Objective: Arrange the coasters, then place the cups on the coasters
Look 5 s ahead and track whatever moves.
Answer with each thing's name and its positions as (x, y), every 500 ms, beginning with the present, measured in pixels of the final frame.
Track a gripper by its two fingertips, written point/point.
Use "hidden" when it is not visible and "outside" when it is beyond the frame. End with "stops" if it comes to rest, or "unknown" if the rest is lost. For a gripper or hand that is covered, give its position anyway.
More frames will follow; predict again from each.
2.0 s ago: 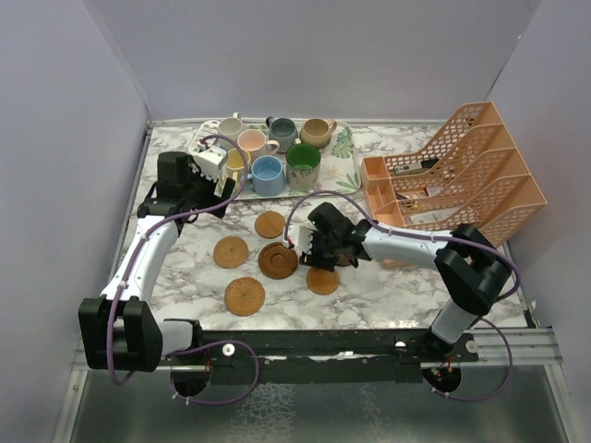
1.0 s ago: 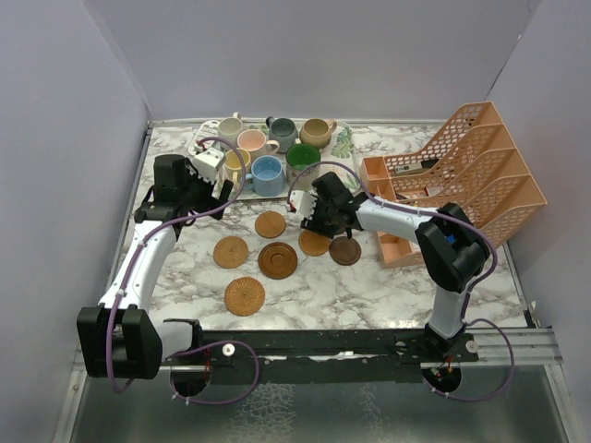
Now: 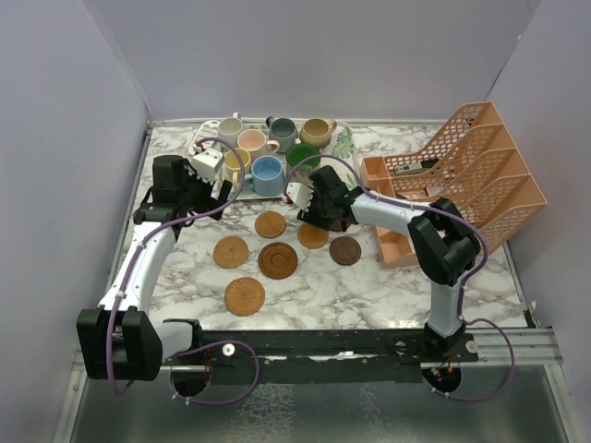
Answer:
dark wooden coaster: (344, 250) (344, 250) (344, 250) (344, 250) (344, 250) (340, 265) (325, 284) (305, 287) (296, 295) stops
robot's right gripper: (317, 222)/(321, 208) (315, 219)/(319, 205) (312, 215)/(317, 200) (337, 230)/(343, 214) (345, 253)/(349, 238) (334, 269)/(336, 254) (315, 295)/(313, 280) (293, 305)/(290, 291) (291, 316)/(286, 302) (299, 323)/(293, 309) (301, 322)/(295, 307)

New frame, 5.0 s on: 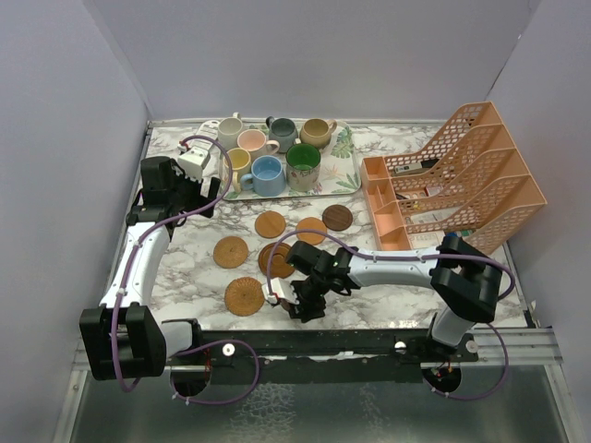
dark wooden coaster: (337, 217) (337, 217) (337, 217) (337, 217) (337, 217) (338, 219) (340, 233) (330, 257) (326, 264) stops
robot's right gripper: (302, 322)/(297, 308) (303, 316)/(299, 302) (312, 268)/(312, 254) (331, 213)/(339, 201) (339, 215)/(348, 205) (342, 224)/(350, 214) (347, 238)/(354, 227) (334, 266)/(338, 254) (323, 274)/(325, 261) (316, 269)/(319, 256) (312, 268)/(314, 256)

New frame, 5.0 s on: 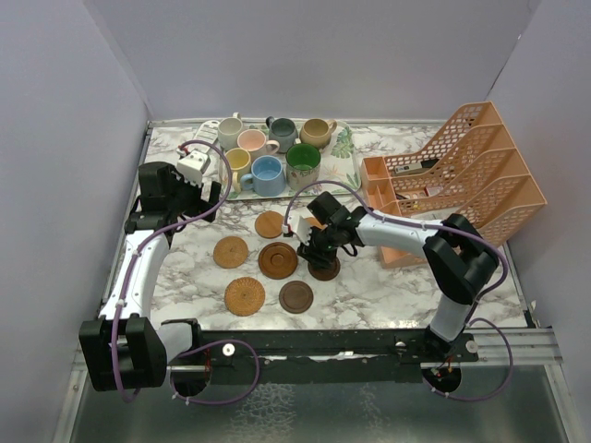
robot's left gripper: (189, 190)/(219, 202) (188, 190)/(219, 202) (189, 191)/(219, 203) (188, 190)/(219, 202) (188, 190)/(219, 202) (190, 185)/(220, 198) (191, 187)/(221, 198) (191, 190)/(221, 202) (199, 191)/(224, 195) (211, 189)/(223, 190) (220, 189)/(223, 189)
robot's right gripper: (312, 268)/(314, 257) (311, 269)/(313, 257) (310, 258)/(312, 246) (310, 235)/(315, 224) (332, 214)/(342, 200) (351, 210)/(370, 190) (363, 206)/(385, 186) (363, 209)/(383, 188) (358, 211)/(375, 193) stops

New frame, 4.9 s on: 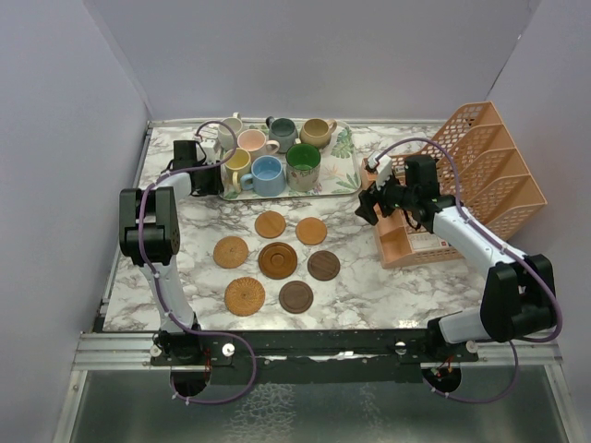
round tan mug: (316, 133) (316, 133) (313, 138) (311, 141) (311, 141) (311, 141) (311, 141) (312, 142) (315, 145) (322, 145) (321, 146)
robot's left gripper: (218, 189)/(223, 189) (219, 190)/(221, 191) (215, 197)/(217, 198) (212, 199)/(214, 200) (212, 198)/(215, 199) (210, 195)/(218, 198) (197, 185)/(211, 191) (195, 185)/(209, 191) (192, 180)/(206, 186) stops
robot's right gripper: (356, 211)/(372, 193) (356, 212)/(372, 193) (356, 214)/(371, 196) (356, 214)/(371, 197) (342, 188)/(357, 172) (325, 145)/(344, 136) (316, 138)/(335, 132) (318, 139)/(333, 135) (326, 142)/(336, 138) (333, 147)/(338, 144) (333, 144)/(336, 143)

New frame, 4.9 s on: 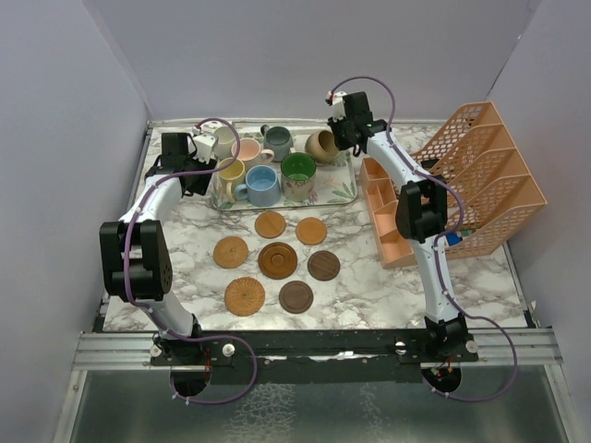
round tan mug: (322, 146) (316, 148) (313, 146) (317, 147) (323, 151) (331, 156) (341, 163) (341, 188) (320, 217) (313, 227) (317, 227)
robot's left gripper: (191, 180)/(205, 186) (190, 180)/(205, 186) (190, 180)/(205, 186) (190, 182)/(205, 188) (191, 184)/(206, 190) (191, 184)/(206, 190) (187, 175)/(208, 183) (220, 152)/(238, 165) (288, 166)/(291, 182) (293, 180)/(293, 195) (289, 184)/(288, 201)
robot's right gripper: (334, 145)/(337, 143) (325, 143)/(328, 140) (319, 142)/(328, 136) (321, 147)/(332, 141) (328, 153)/(333, 150) (333, 152)/(336, 151) (349, 150)/(350, 147) (349, 170)/(349, 167) (312, 203)/(311, 199) (303, 210)/(301, 206) (309, 212)/(308, 208)

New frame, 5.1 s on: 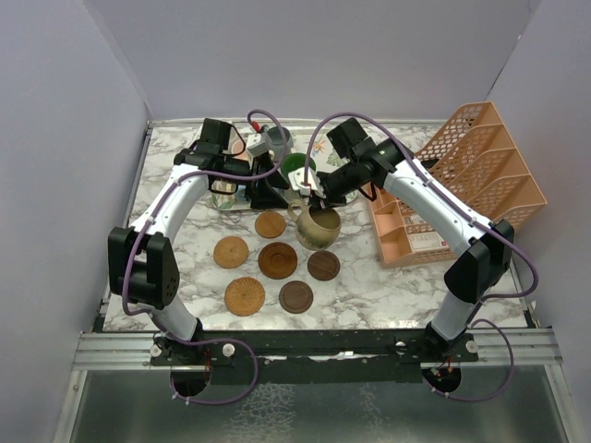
round tan mug: (318, 227) (315, 227) (316, 229) (305, 225) (294, 222) (287, 210) (288, 208) (289, 205) (289, 206) (300, 206) (298, 200)
robot's left gripper: (290, 187)/(289, 204) (301, 200)/(298, 213) (301, 209)/(300, 214) (297, 205)/(297, 209) (294, 205)/(294, 209) (289, 191)/(289, 196) (289, 189)/(290, 194) (291, 187)/(291, 192) (290, 190)/(290, 195) (279, 197)/(280, 205) (274, 191)/(278, 213)
robot's right gripper: (309, 211)/(308, 207) (306, 211)/(305, 208) (308, 213)/(307, 210) (310, 208)/(309, 202) (310, 202)/(310, 192) (319, 198)/(326, 187) (305, 204)/(315, 197) (299, 209)/(306, 206) (300, 205)/(301, 205) (311, 203)/(312, 202) (310, 194)/(311, 193)

